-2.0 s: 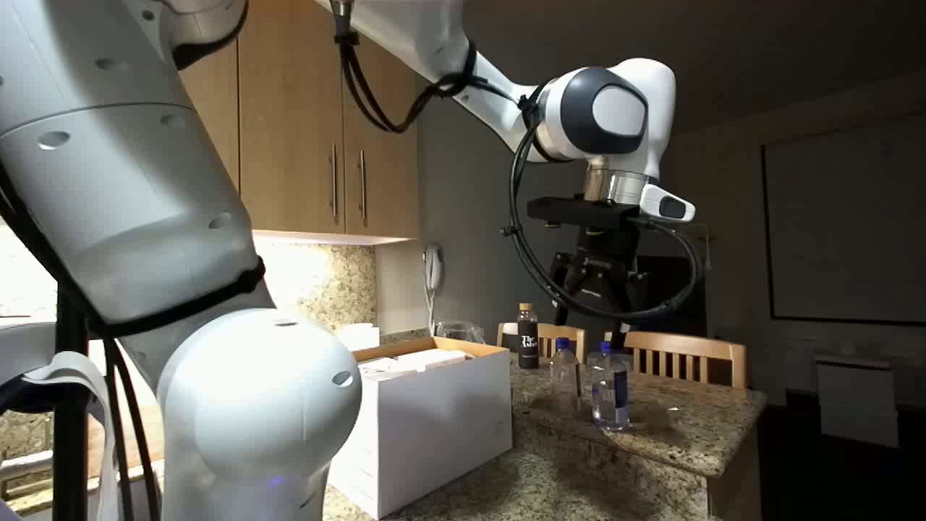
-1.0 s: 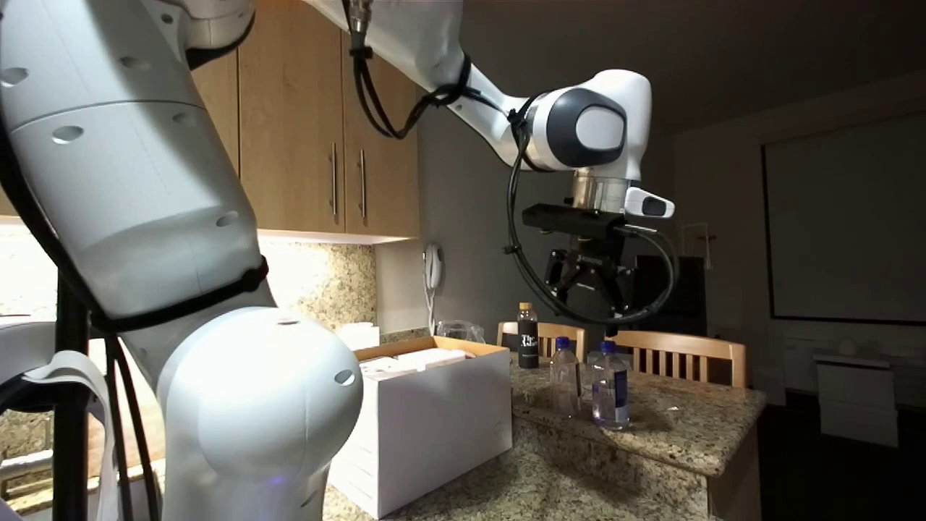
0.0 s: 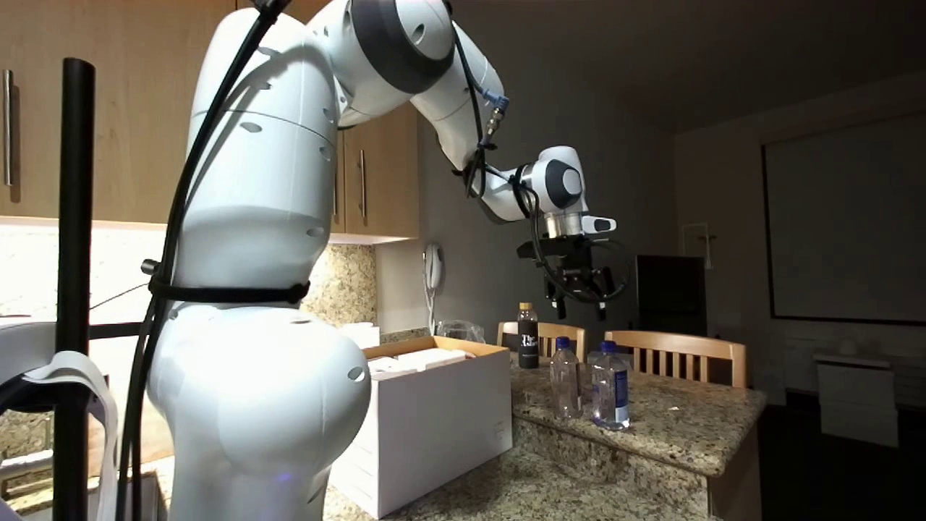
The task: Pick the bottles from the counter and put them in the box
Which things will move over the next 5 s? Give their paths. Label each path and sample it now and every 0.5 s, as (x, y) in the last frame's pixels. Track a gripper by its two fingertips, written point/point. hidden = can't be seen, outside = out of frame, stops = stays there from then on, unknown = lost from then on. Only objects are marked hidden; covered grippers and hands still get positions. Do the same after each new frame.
clear water bottle with blue label: (609, 388) (609, 388) (609, 388) (607, 388) (605, 388) (605, 388) (605, 388) (605, 388) (605, 388) (601, 389) (604, 362)
gripper: (601, 320)/(565, 319) (615, 314)/(580, 312) (627, 337)/(594, 330) (622, 355)/(599, 349) (616, 355)/(609, 353) (617, 346)/(611, 345) (626, 344)/(604, 340) (625, 351)/(594, 345) (615, 354)/(598, 351) (606, 352)/(595, 350) (608, 333)/(598, 332)

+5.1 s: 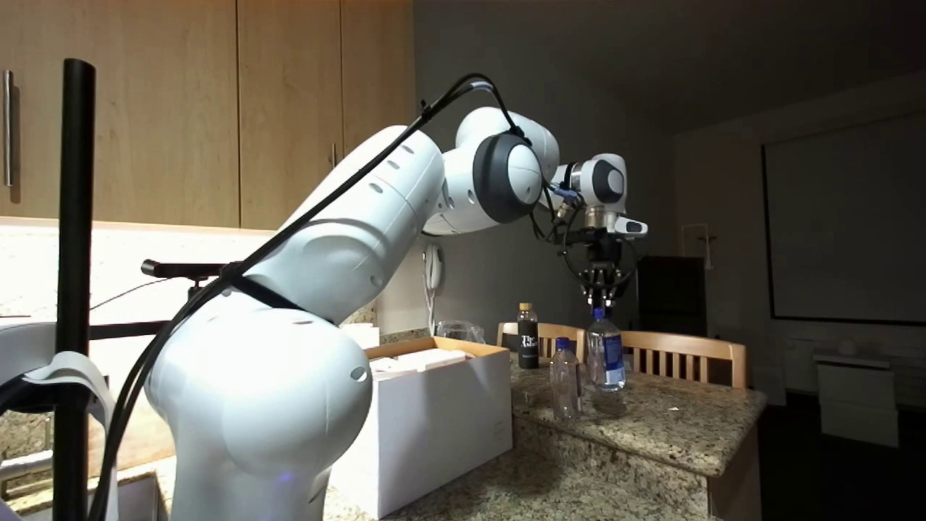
clear water bottle with blue label: (605, 353) (577, 289) (525, 272) (493, 283) (476, 298) (464, 319) (458, 340) (461, 349) (468, 351) (476, 351) (481, 345)
gripper: (608, 318)/(598, 316) (578, 256)/(570, 257) (524, 239)/(516, 241) (494, 250)/(485, 252) (483, 266)/(472, 266) (475, 288)/(464, 287) (470, 309)/(458, 307) (473, 324)/(461, 322) (485, 324)/(474, 323) (490, 324)/(478, 322) (496, 313)/(485, 312)

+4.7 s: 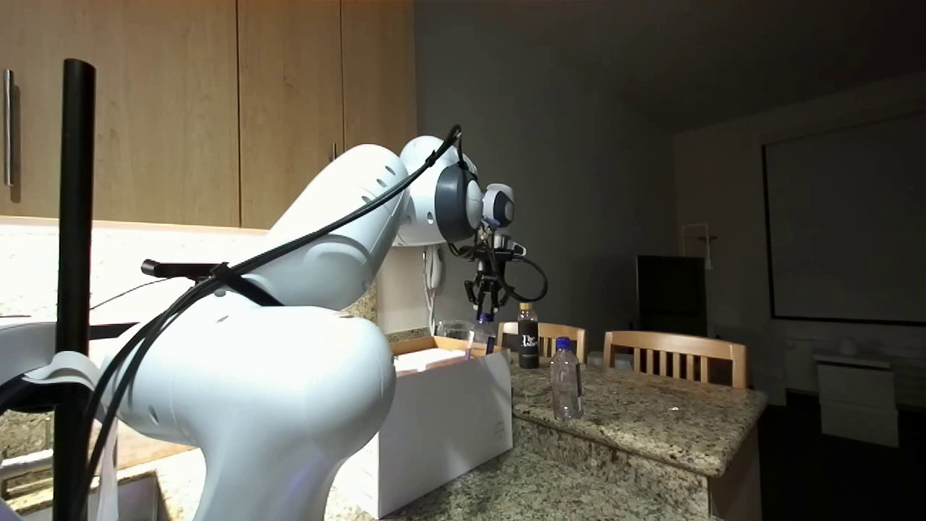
gripper: (492, 322)/(481, 320) (497, 312)/(486, 311) (496, 315)/(485, 313) (490, 317)/(479, 316) (491, 316)/(472, 314) (517, 298)/(487, 296) (575, 293)/(544, 291) (591, 335)/(559, 330) (580, 344)/(548, 340) (582, 347)/(555, 344) (571, 350)/(559, 349)

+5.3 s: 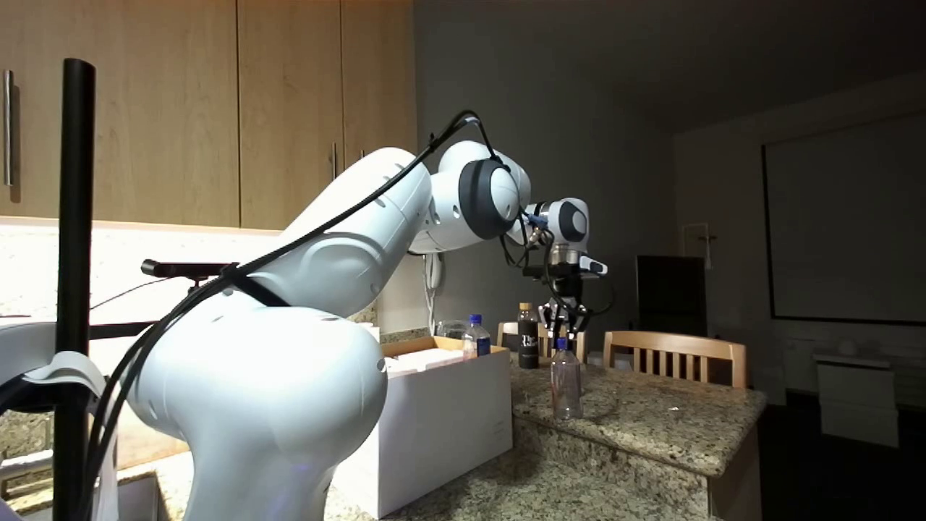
clear bottle with blue cap: (566, 381) (563, 353) (543, 293) (499, 267) (467, 271) (453, 293) (441, 316) (439, 336) (430, 351) (431, 355) (432, 359)
gripper: (569, 350)/(557, 349) (569, 328)/(558, 327) (542, 259)/(533, 261) (489, 231)/(481, 234) (462, 238)/(453, 242) (449, 262)/(439, 264) (446, 284)/(435, 284) (448, 305)/(436, 305) (440, 321)/(428, 320) (446, 325)/(425, 323) (455, 319)/(421, 317)

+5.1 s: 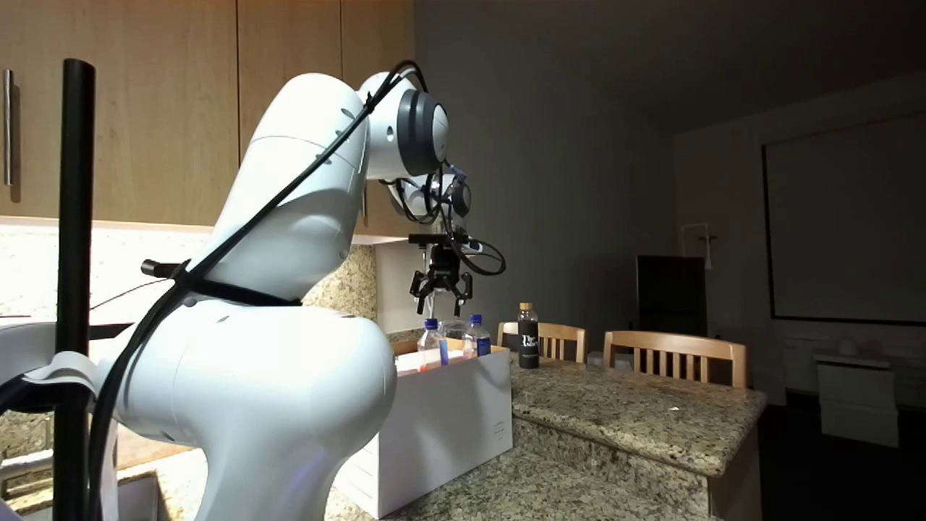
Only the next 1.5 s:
gripper: (456, 316)/(422, 314) (478, 291)/(446, 290) (521, 270)/(488, 269) (559, 286)/(525, 284)

